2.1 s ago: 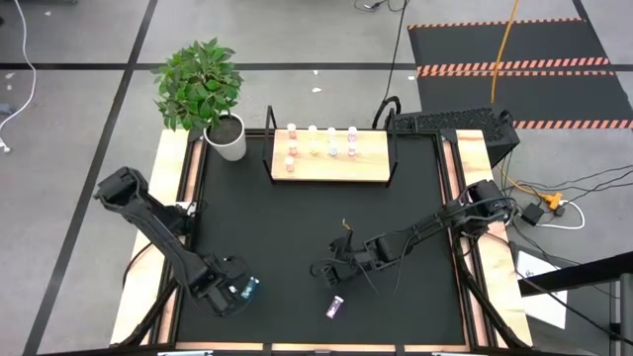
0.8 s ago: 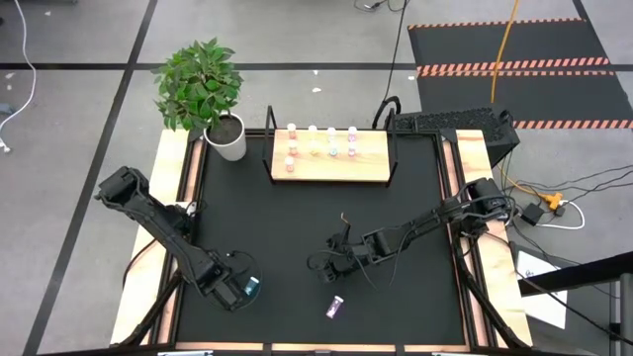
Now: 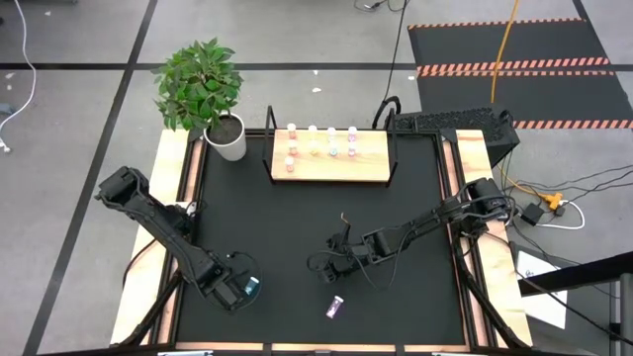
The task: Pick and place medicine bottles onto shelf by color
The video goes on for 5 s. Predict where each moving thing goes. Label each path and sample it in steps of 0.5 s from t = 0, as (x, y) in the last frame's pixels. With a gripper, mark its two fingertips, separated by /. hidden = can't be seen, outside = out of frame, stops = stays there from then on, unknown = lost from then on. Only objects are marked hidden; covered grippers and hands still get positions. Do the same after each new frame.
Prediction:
left gripper: (226, 301)/(235, 295) (226, 301)/(235, 295) (239, 284)/(247, 279) (275, 232)/(281, 225) (304, 174)/(310, 168) (310, 158)/(317, 151) (314, 162)/(321, 156) (312, 162)/(319, 156) (305, 166)/(317, 154) (287, 177)/(294, 161) (263, 231)/(274, 218)
right gripper: (321, 274)/(320, 261) (321, 274)/(320, 261) (329, 266)/(328, 253) (348, 242)/(347, 229) (358, 232)/(357, 218) (362, 225)/(361, 211) (362, 223)/(361, 209) (362, 222)/(361, 209) (359, 227)/(358, 213) (345, 248)/(342, 237) (320, 283)/(315, 274)

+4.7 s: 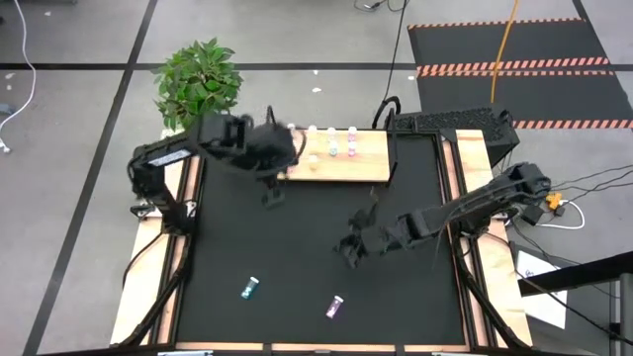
teal medicine bottle: (249, 288) (249, 288) (249, 288) (246, 290) (243, 292) (249, 288) (260, 280) (278, 266) (295, 252) (297, 248) (306, 254)
left gripper: (280, 181)/(285, 164) (251, 265)/(266, 254) (245, 285)/(265, 283) (242, 286)/(259, 287) (239, 287)/(253, 290) (244, 283)/(257, 286) (256, 275)/(268, 276) (275, 260)/(285, 255) (294, 249)/(300, 239) (292, 249)/(300, 236) (288, 263)/(299, 240)
right gripper: (339, 257)/(335, 246) (308, 300)/(302, 292) (312, 311)/(304, 300) (312, 312)/(304, 301) (313, 313)/(304, 303) (313, 314)/(304, 302) (313, 314)/(303, 299) (306, 303)/(300, 286) (291, 270)/(298, 254) (289, 261)/(301, 251) (308, 264)/(315, 251)

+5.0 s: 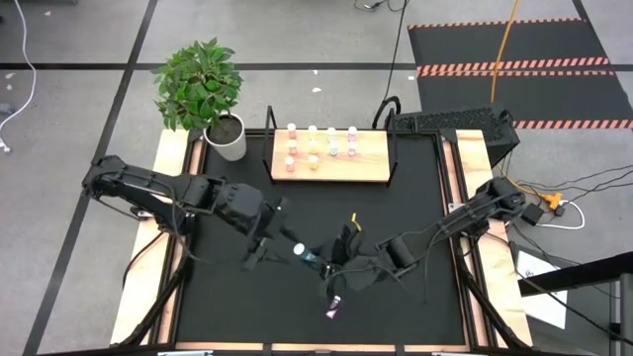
teal medicine bottle: (306, 254) (302, 247) (301, 240) (304, 230) (307, 221) (310, 211) hidden hidden hidden hidden hidden
left gripper: (288, 263)/(299, 240) (291, 256)/(304, 236) (291, 243)/(300, 230) (294, 234)/(301, 222) (297, 224)/(303, 213) (301, 215)/(305, 204) (321, 177)/(326, 169) (327, 163)/(333, 155) stops
right gripper: (308, 264)/(315, 251) (304, 256)/(310, 243) (304, 249)/(310, 237) (319, 248)/(322, 235) (334, 247)/(335, 232) (349, 245)/(348, 229) (375, 232)/(375, 214) (390, 226)/(392, 207) (394, 225)/(398, 209) stops

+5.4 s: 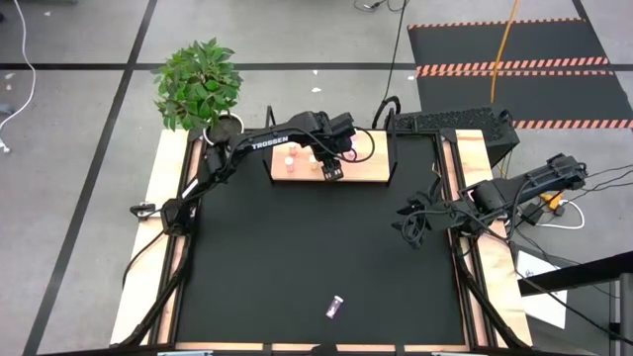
purple medicine bottle: (334, 307) (334, 307) (334, 307) (334, 307) (334, 307) (334, 307) (334, 307) hidden hidden (342, 280) (357, 234)
left gripper: (328, 166)/(335, 158) (326, 168)/(339, 156) (328, 150)/(340, 137) (325, 135)/(336, 122) (315, 148)/(325, 133) (301, 188)/(310, 174) (280, 233)/(288, 221) (274, 254)/(282, 240) (275, 253)/(282, 239) (290, 248)/(292, 234) (329, 216)/(330, 198)
right gripper: (392, 225)/(397, 212) (392, 224)/(397, 211) (389, 220)/(395, 207) (379, 225)/(385, 214) (363, 242)/(367, 233) (342, 276)/(343, 265) (328, 309)/(328, 297) (333, 313)/(330, 301) (337, 311)/(329, 303) (337, 292)/(344, 287) (354, 242)/(364, 236)

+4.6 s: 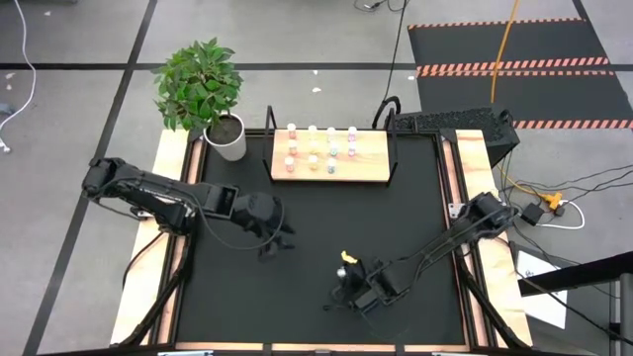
purple medicine bottle: (342, 280) (361, 222) (369, 204) (368, 201) (367, 197) (366, 192) (365, 198) (373, 194) (373, 196) hidden hidden
left gripper: (294, 247)/(295, 232) (337, 209)/(339, 189) (362, 209)/(368, 189) (362, 205)/(370, 190) (361, 201)/(369, 189) (360, 194)/(367, 184) (361, 192)/(367, 178) (360, 184)/(365, 171) (351, 158)/(352, 146) (330, 147)/(333, 134) (325, 145)/(329, 133)
right gripper: (337, 287)/(348, 283) (358, 230)/(368, 224) (367, 212)/(375, 203) (366, 209)/(374, 200) (365, 205)/(373, 197) (364, 200)/(372, 192) (363, 204)/(371, 195) (369, 203)/(379, 194) (367, 204)/(378, 199) (360, 201)/(369, 193) (356, 199)/(365, 191)

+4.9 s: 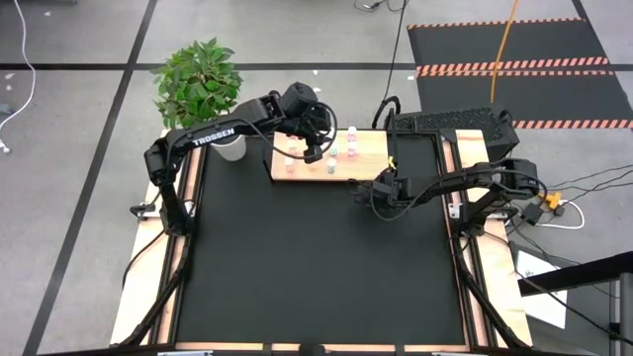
purple medicine bottle: hidden hidden (358, 198) (349, 183) (347, 176) (347, 171) (347, 169) (347, 167) hidden hidden hidden
left gripper: (324, 145)/(328, 133) (325, 145)/(329, 133) (338, 168)/(341, 157) (342, 181)/(350, 166) (344, 176)/(349, 162) (345, 170)/(347, 158) (346, 169)/(347, 158) (347, 165)/(350, 155) stops
right gripper: (356, 198)/(365, 190) (359, 208)/(368, 200) (358, 208)/(367, 201) (349, 193)/(357, 184) (347, 185)/(355, 176) (346, 180)/(354, 170) (351, 183)/(356, 171) (363, 199)/(365, 185) (371, 218)/(373, 203) (374, 227)/(375, 213) (374, 227)/(375, 213)

